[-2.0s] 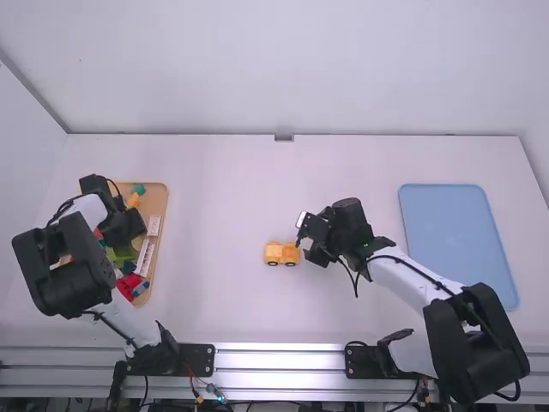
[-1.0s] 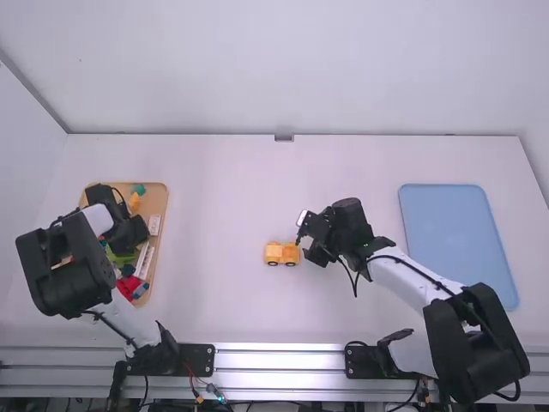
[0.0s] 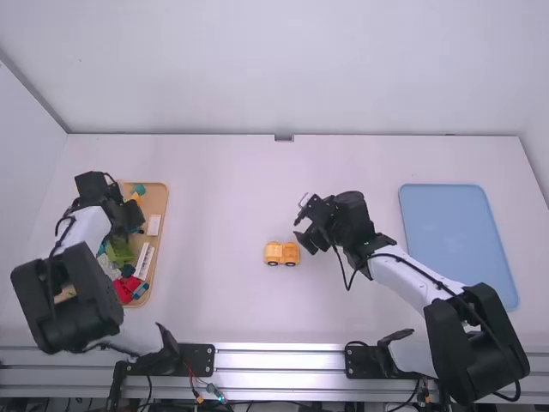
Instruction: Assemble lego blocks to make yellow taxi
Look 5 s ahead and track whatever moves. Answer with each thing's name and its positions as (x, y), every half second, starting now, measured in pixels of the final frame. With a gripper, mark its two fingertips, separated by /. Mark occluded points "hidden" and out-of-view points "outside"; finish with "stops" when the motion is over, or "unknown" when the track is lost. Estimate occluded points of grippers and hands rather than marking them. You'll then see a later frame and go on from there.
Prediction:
light yellow lego brick: hidden (214, 191) hidden hidden (286, 219) (286, 219) (286, 219) (286, 219) (288, 217) (281, 216) (278, 216)
robot's left gripper: (131, 221)/(138, 218) (212, 192)/(218, 195) (259, 205)/(264, 211) (270, 213)/(273, 219) (276, 215)/(279, 221) (276, 215)/(279, 221) (275, 213)/(280, 222) (271, 206)/(289, 237) (264, 197)/(276, 226) (270, 198)/(271, 230) (273, 204)/(274, 229)
robot's right gripper: (295, 231)/(316, 204) (289, 202)/(308, 180) (281, 212)/(289, 200) (275, 219)/(284, 211) (273, 218)/(281, 212) (273, 218)/(278, 214) (273, 218)/(277, 214) (274, 218)/(278, 214) (287, 214)/(291, 209) (284, 208)/(285, 199) (277, 221)/(277, 211)

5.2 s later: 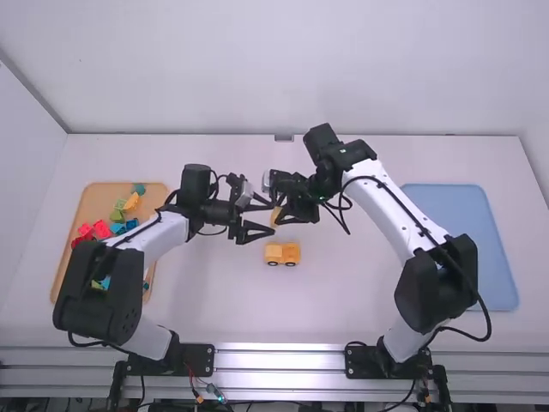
light yellow lego brick: (278, 216) (278, 216) (279, 211) (280, 195) (280, 176) (280, 167) (278, 163) (277, 162) (302, 170) hidden hidden
robot's left gripper: (274, 207)/(274, 231) (278, 213)/(278, 229) (279, 215)/(279, 225) (281, 194)/(281, 204) (280, 177)/(280, 187) (280, 167)/(281, 178) (280, 164)/(281, 174) (278, 158)/(282, 190) (248, 170)/(263, 190) (230, 166)/(247, 182) (230, 166)/(247, 182)
robot's right gripper: (277, 221)/(277, 211) (277, 221)/(277, 211) (277, 220)/(277, 210) (282, 205)/(281, 184) (288, 185)/(285, 162) (280, 177)/(276, 159) (279, 169)/(277, 158) (277, 165)/(277, 154) (296, 168)/(302, 161) (313, 213)/(318, 205) (320, 255)/(322, 246)

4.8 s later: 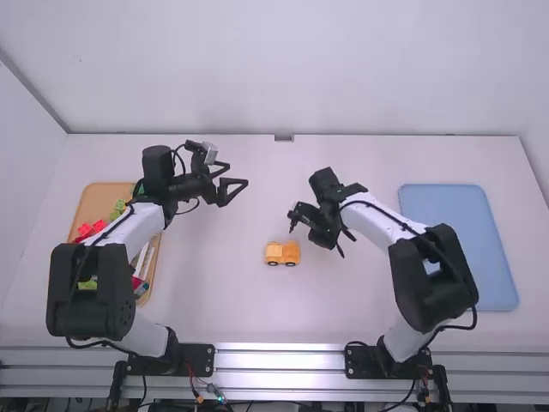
light yellow lego brick: hidden hidden (325, 255) (326, 255) (327, 255) (326, 255) (319, 248) (298, 245) (296, 248) (294, 249) (292, 250)
robot's left gripper: (230, 166)/(247, 182) (230, 166)/(247, 182) (229, 167)/(247, 182) (241, 191)/(250, 216) (243, 193)/(250, 221) (244, 193)/(250, 221) (263, 223)/(263, 256) (280, 239)/(278, 269) (281, 241)/(279, 268) (284, 246)/(282, 269) (284, 247)/(282, 265)
robot's right gripper: (316, 243)/(320, 234) (321, 258)/(324, 247) (318, 262)/(325, 235) (325, 260)/(332, 228) (324, 263)/(328, 239) (324, 259)/(325, 251) (318, 252)/(318, 245) (299, 250)/(298, 242) (296, 252)/(296, 244) (293, 255)/(293, 247) (291, 255)/(291, 247)

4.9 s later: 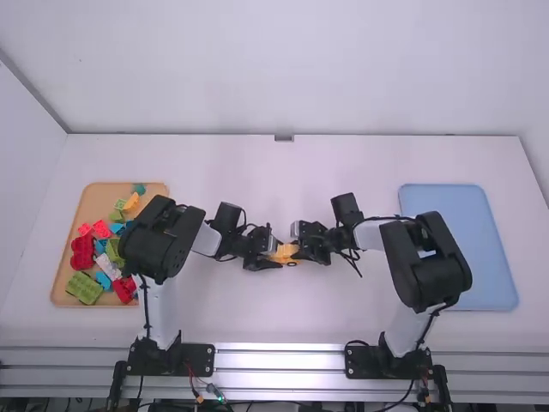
robot's left gripper: (284, 247)/(282, 265) (284, 246)/(283, 264) (284, 246)/(283, 264) (284, 245)/(283, 263) (283, 244)/(282, 263) (283, 245)/(283, 263) (279, 239)/(279, 270) (209, 204)/(229, 228) (110, 197)/(146, 196) (114, 195)/(134, 201) (122, 201)/(138, 206)
robot's right gripper: (291, 255)/(291, 247) (291, 260)/(290, 242) (291, 243)/(291, 243) (288, 251)/(288, 251) (288, 250)/(288, 250) (297, 238)/(299, 226) (304, 241)/(312, 211) (300, 240)/(309, 208) (300, 228)/(312, 198) stops

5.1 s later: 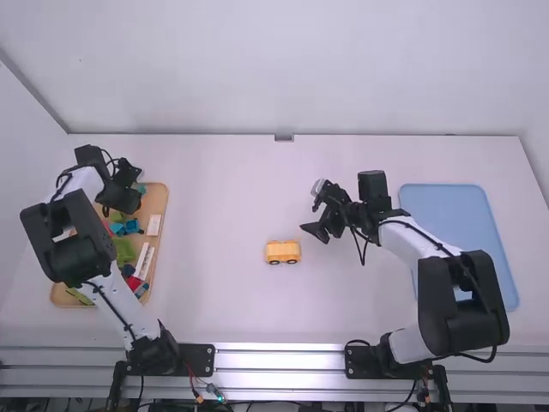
orange-yellow curved lego brick: hidden hidden hidden hidden hidden hidden (272, 179) (279, 179) (280, 179) (279, 179) (287, 176)
robot's left gripper: (124, 201)/(139, 206) (130, 203)/(143, 207) (129, 205)/(142, 209) (133, 206)/(141, 208) (133, 206)/(139, 208) (181, 172)/(186, 176) (261, 177)/(266, 183) (279, 181)/(284, 185) (278, 180)/(284, 185) (276, 179)/(282, 183) (260, 186)/(288, 207)
robot's right gripper: (301, 226)/(315, 197) (301, 226)/(315, 198) (301, 226)/(315, 198) (301, 226)/(315, 198) (298, 212)/(316, 186) (279, 188)/(296, 165) (275, 187)/(289, 168) (275, 183)/(287, 167) (271, 180)/(280, 170) (273, 177)/(278, 172) (288, 173)/(294, 169)

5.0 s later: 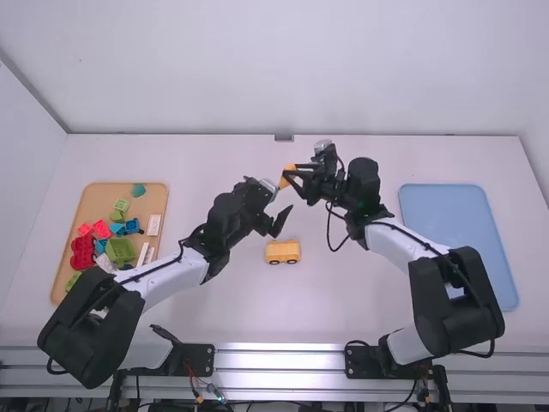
orange-yellow curved lego brick: (287, 176) (285, 192) (255, 239) (252, 244) (249, 249) stops
robot's left gripper: (260, 186)/(288, 207) (201, 180)/(241, 193) (125, 223)/(174, 218) (120, 228)/(169, 222) (121, 228)/(170, 222) (131, 226)/(179, 224) (190, 193)/(227, 214) (234, 211)/(242, 246) (247, 243)/(245, 270) (247, 244)/(247, 264) (246, 247)/(246, 263)
robot's right gripper: (288, 173)/(294, 169) (276, 190)/(283, 184) (239, 242)/(242, 233) (238, 254)/(239, 245) (237, 259)/(240, 238) (240, 233)/(250, 201) (282, 236)/(296, 203) (298, 245)/(311, 213) (294, 249)/(305, 217) stops

